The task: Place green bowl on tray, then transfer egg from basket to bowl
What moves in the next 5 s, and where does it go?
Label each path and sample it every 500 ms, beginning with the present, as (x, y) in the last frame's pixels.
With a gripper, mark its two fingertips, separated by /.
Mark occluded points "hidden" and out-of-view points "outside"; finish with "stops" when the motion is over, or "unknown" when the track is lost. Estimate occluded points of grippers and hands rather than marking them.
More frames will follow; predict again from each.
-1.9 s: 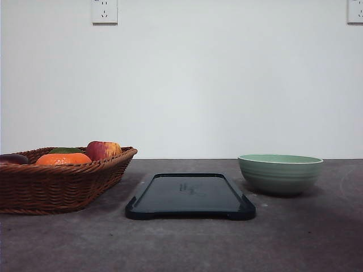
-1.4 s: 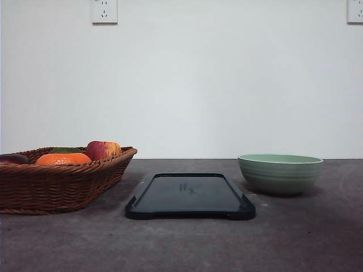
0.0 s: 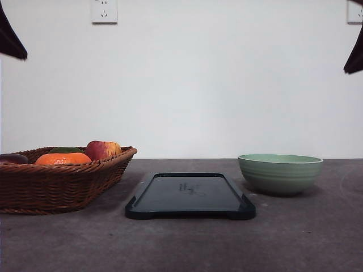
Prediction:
green bowl: (280, 175) (280, 175) (280, 175) (280, 175) (284, 172) (250, 114) (213, 139) (187, 160) (187, 166) (187, 173) (187, 173)
robot's left gripper: (24, 51)/(24, 51) (25, 78)/(41, 70) stops
robot's right gripper: (344, 69)/(344, 69) (330, 88)/(346, 94) (328, 96)/(347, 102) (309, 138)/(326, 143) (318, 176)/(318, 176) (277, 115)/(277, 115) (218, 132)/(218, 132) (211, 161)/(217, 162) (205, 119)/(220, 123) (224, 73)/(239, 79) (272, 87)/(290, 95)

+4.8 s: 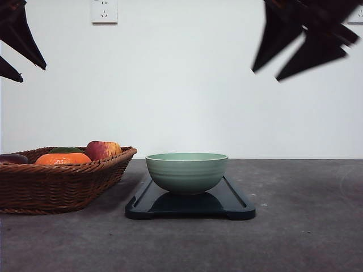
brown egg: hidden hidden hidden hidden hidden hidden hidden (74, 134) (145, 104) (181, 123) (188, 155)
robot's left gripper: (26, 76)/(43, 67) (38, 59)/(57, 50) (50, 114)/(76, 111) (54, 157)/(78, 156) (55, 178)/(79, 177) (60, 178)/(74, 177) (59, 178)/(73, 177) (67, 135)/(80, 134) (153, 100)/(165, 98) (182, 124)/(194, 121) (191, 158)/(204, 156)
robot's right gripper: (254, 76)/(271, 83) (280, 88)/(298, 96) stops

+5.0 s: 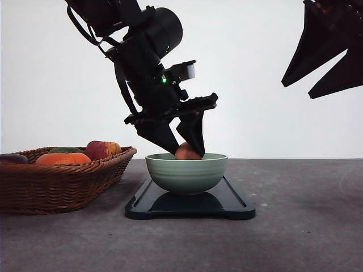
brown egg: (188, 155) (188, 162) hidden hidden hidden hidden hidden hidden hidden hidden hidden
robot's left gripper: (191, 158)/(204, 156) (191, 166)/(204, 165) (187, 175)/(209, 174) (187, 142)/(208, 138) (154, 102)/(175, 96) (65, 107)/(91, 98) (11, 111)/(40, 100) (24, 107)/(24, 107) outside outside outside
robot's right gripper: (279, 86)/(298, 96) (279, 86)/(298, 96) (279, 86)/(298, 95) (279, 86)/(298, 95) (281, 89)/(300, 99) (281, 89)/(300, 99) (283, 92)/(301, 101) (288, 90)/(289, 91) (283, 81)/(285, 82) stops

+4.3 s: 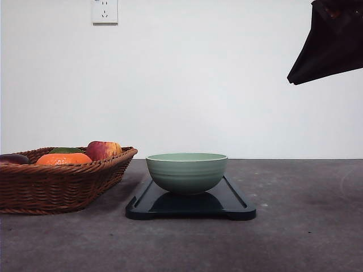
robot's right gripper: (283, 81)/(284, 82) (283, 81)/(285, 82) (297, 76)/(299, 77) outside outside stops

